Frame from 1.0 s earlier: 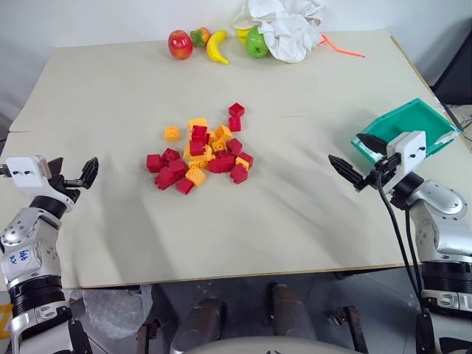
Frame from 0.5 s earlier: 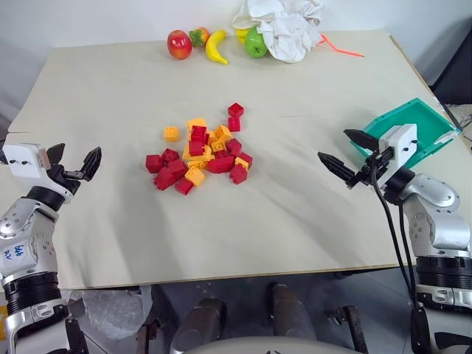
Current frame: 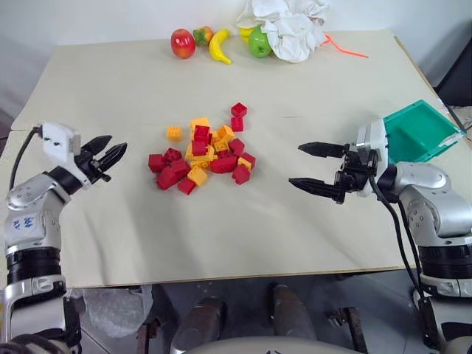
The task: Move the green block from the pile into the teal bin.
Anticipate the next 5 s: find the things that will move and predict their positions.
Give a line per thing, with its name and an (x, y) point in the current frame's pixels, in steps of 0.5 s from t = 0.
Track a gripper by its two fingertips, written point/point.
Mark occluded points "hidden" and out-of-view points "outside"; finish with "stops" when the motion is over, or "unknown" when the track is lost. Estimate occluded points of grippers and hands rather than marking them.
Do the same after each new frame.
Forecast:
green block: hidden hidden hidden (203, 145) (203, 145) (212, 151) (220, 153) (220, 158) stops
small red block: (197, 148) (199, 151) (207, 170) (182, 225) stops
pile of red and orange blocks: (202, 154) (203, 154) (206, 155) (210, 156) stops
left gripper: (111, 136)/(127, 144) (174, 122)/(177, 125) (215, 141)/(219, 144) (202, 131)/(205, 134) (193, 137)/(197, 139) (201, 152)/(204, 156) (204, 159)/(207, 162) (211, 161)/(215, 165) (190, 154)/(194, 162) (168, 142)/(175, 163) (214, 150)/(221, 176)
right gripper: (298, 148)/(288, 180) (294, 149)/(290, 184) (297, 151)/(290, 184) (298, 145)/(290, 178) (296, 142)/(288, 174) (296, 141)/(288, 173) (297, 138)/(288, 170) (297, 137)/(288, 170) (299, 141)/(291, 173) stops

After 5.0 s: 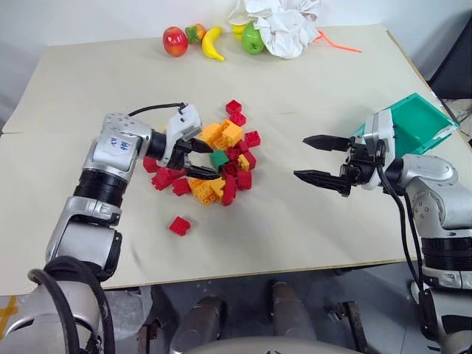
green block: (220, 159) (222, 157) (224, 153) (257, 140) (282, 169) (306, 197) (306, 197) (306, 197) (305, 194) (378, 136) (386, 139)
left gripper: (214, 150)/(221, 176) (220, 148)/(226, 171) (221, 150)/(227, 164) (253, 132)/(259, 155) (268, 141)/(270, 169) (283, 150)/(281, 182) (229, 151)/(232, 186) (209, 160)/(212, 197) (211, 159)/(215, 196) (256, 136)/(267, 172) (281, 122)/(294, 156)
right gripper: (302, 140)/(294, 173) (308, 142)/(296, 173) (309, 142)/(296, 173) (331, 153)/(321, 186) (359, 169)/(347, 203) (387, 184)/(374, 220) (353, 179)/(333, 209) (308, 187)/(287, 200) (305, 187)/(291, 195) (380, 130)/(367, 142) (405, 118)/(385, 128)

